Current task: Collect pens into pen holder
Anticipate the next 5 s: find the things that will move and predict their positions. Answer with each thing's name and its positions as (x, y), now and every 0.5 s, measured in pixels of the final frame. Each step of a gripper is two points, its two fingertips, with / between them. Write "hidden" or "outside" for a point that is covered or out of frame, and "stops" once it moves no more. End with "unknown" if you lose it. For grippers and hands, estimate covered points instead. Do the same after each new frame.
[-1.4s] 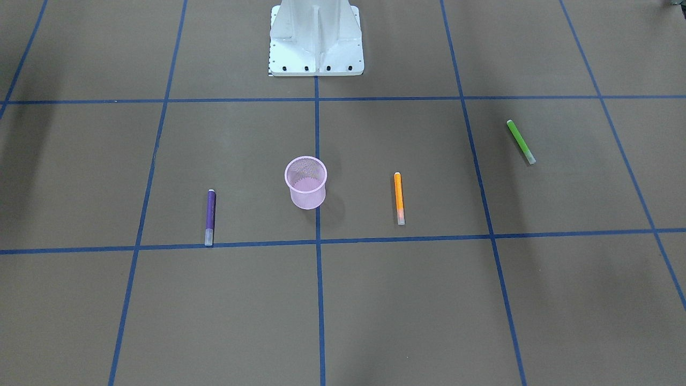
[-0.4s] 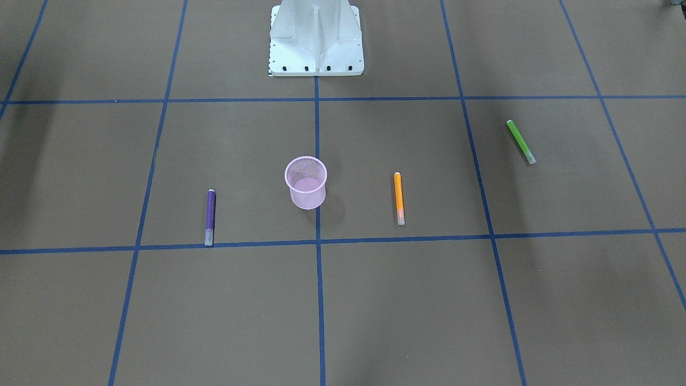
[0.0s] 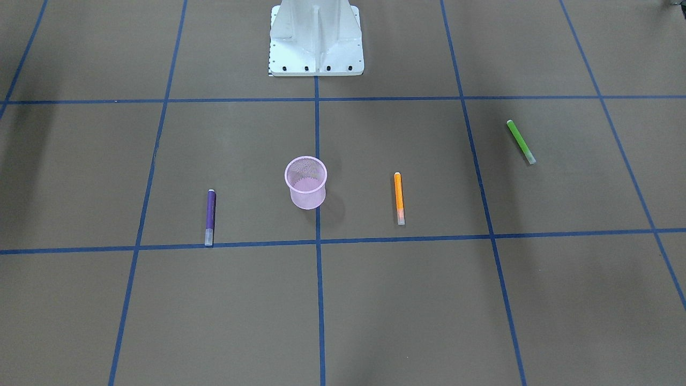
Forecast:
robot's left gripper: outside outside/(677, 173) (629, 173)/(596, 178) (576, 142)/(546, 149) (550, 141)/(521, 149) (537, 147)/(508, 155) (536, 147)/(511, 155) (536, 148)/(515, 155) (534, 151)/(518, 156) (529, 153)/(522, 155) (522, 148)/(517, 150)

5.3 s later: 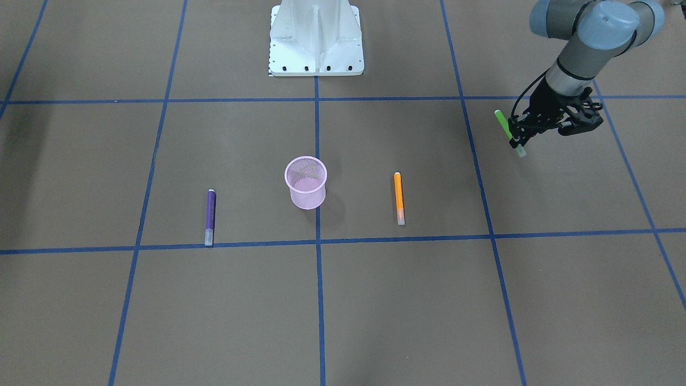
green pen: (510, 133) (498, 154) (477, 165) (451, 171) (419, 178) (384, 185) (365, 188) (359, 187) stops
robot's left gripper: (517, 146)/(512, 147) (515, 169)/(509, 171) (494, 178)/(487, 180) (471, 185)/(463, 186) (434, 192)/(425, 191) (397, 195)/(388, 191) (361, 197)/(353, 193) stops

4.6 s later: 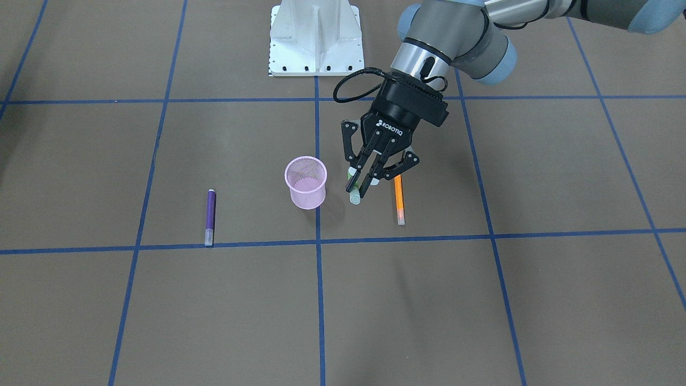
green pen: (354, 187) (354, 187) (355, 188) (353, 188) (344, 185) (320, 170) (313, 170) (309, 173) (309, 177) (308, 179) (306, 181)
robot's left gripper: (358, 196)/(349, 192) (359, 196)/(350, 192) (359, 197)/(351, 193) (359, 199)/(351, 195) (347, 196)/(339, 193) (322, 179)/(314, 176) (309, 185)/(301, 182) (307, 186)/(299, 183) (307, 189)/(300, 186) (311, 187)/(292, 179) (321, 179)/(281, 160)

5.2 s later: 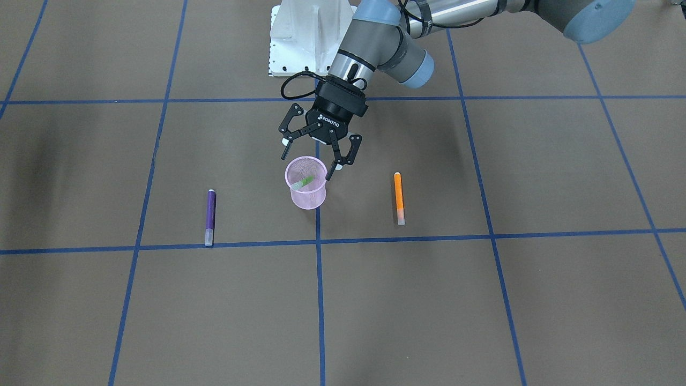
yellow pen: hidden hidden (69, 247) (84, 240) (112, 227) (140, 214) (157, 207) (163, 204) stops
robot's left gripper: (324, 179)/(283, 160) (344, 189)/(305, 172) (384, 209)/(345, 195) (413, 209)/(374, 200) (425, 200)/(387, 196) (422, 211)/(386, 210) (413, 214)/(385, 213) (409, 213)/(388, 212) stops
robot's right gripper: outside outside (32, 263)/(21, 269) (77, 245)/(67, 252) (120, 224)/(110, 232) (149, 212)/(140, 219) (161, 208)/(152, 215) (168, 205)/(159, 212) stops

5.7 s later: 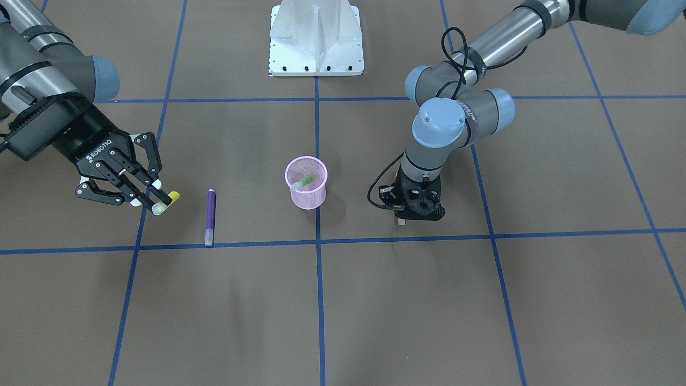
orange pen: (400, 199) (398, 194) (396, 189) (402, 195) (409, 198) (415, 201) (416, 202) (416, 202) (417, 203) (420, 206) (423, 210)
yellow pen: (165, 203) (167, 200) (174, 196) (233, 183) (274, 176) (307, 172) (312, 173) (311, 176) (309, 178) stops
robot's left gripper: (404, 214)/(395, 213) (399, 209)/(392, 209) (398, 205)/(391, 204) (405, 210)/(398, 208) (415, 216)/(407, 214) (419, 218)/(411, 216) (420, 218)/(412, 217) (420, 218)/(411, 216) (420, 218)/(412, 216) (419, 218)/(411, 216) (422, 224)/(413, 221)
robot's right gripper: (169, 204)/(161, 211) (170, 200)/(162, 208) (174, 196)/(166, 204) (228, 182)/(220, 190) (307, 164)/(300, 170) (322, 171)/(316, 177) (322, 175)/(316, 180) (318, 177)/(311, 182) (319, 176)/(308, 185) (325, 162)/(290, 189) (297, 178)/(258, 200)

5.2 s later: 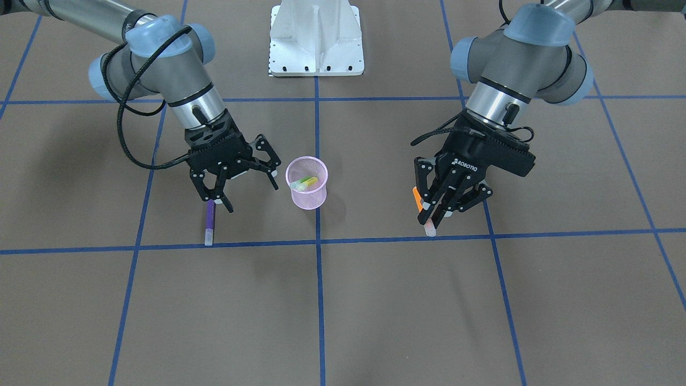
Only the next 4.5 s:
orange pen: (424, 211) (382, 190) (343, 171) (332, 171) (320, 171) (316, 175) stops
robot's left gripper: (428, 226)/(420, 223) (393, 209)/(385, 206) (346, 177)/(338, 173) (326, 171)/(318, 167) (316, 179)/(308, 175) (318, 186)/(311, 183) (314, 181)/(306, 178) (319, 178)/(294, 167) (325, 170)/(284, 149) (341, 183)/(299, 163)
robot's right gripper: (277, 189)/(235, 210) (221, 205)/(177, 215) (192, 226)/(149, 224) (198, 233)/(156, 229) (205, 233)/(164, 230) (209, 231)/(168, 230) (210, 231)/(169, 231) (213, 229)/(173, 229) (220, 226)/(180, 226) (222, 223)/(185, 225)

